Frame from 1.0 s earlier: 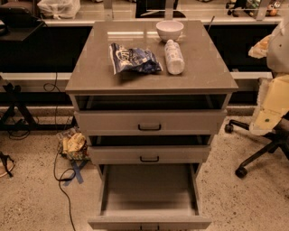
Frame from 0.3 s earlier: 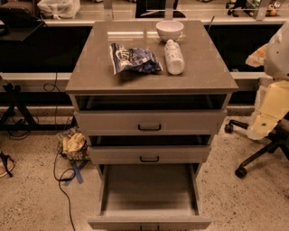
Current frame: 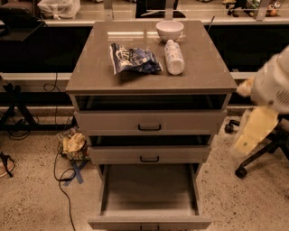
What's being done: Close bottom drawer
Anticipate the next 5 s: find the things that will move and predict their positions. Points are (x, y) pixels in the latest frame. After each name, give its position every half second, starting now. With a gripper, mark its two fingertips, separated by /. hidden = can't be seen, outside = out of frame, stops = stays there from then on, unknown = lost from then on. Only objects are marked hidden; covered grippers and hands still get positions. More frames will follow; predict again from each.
white robot gripper with yellow fingers: (236, 154)/(238, 90) (222, 175)/(229, 120) (214, 185)/(227, 136) (203, 196)/(220, 159) (185, 203)/(204, 180) (176, 211)/(194, 191) (178, 217)/(194, 201) (185, 220)/(199, 209) (192, 224)/(204, 217) (196, 228)/(207, 223) (192, 227)/(202, 223)

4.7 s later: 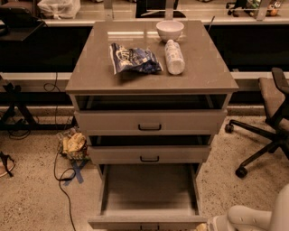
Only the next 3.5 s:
grey drawer with black handle: (149, 197) (149, 195) (149, 187) (149, 178) (149, 170) (149, 169) (149, 167) (149, 166)
white robot gripper with yellow fingers: (196, 229)/(207, 224) (189, 226)/(199, 222) (177, 215)/(186, 211) (165, 203)/(174, 199) (161, 199)/(170, 195) (160, 188)/(168, 185) (162, 182)/(171, 179) (166, 182)/(174, 179)

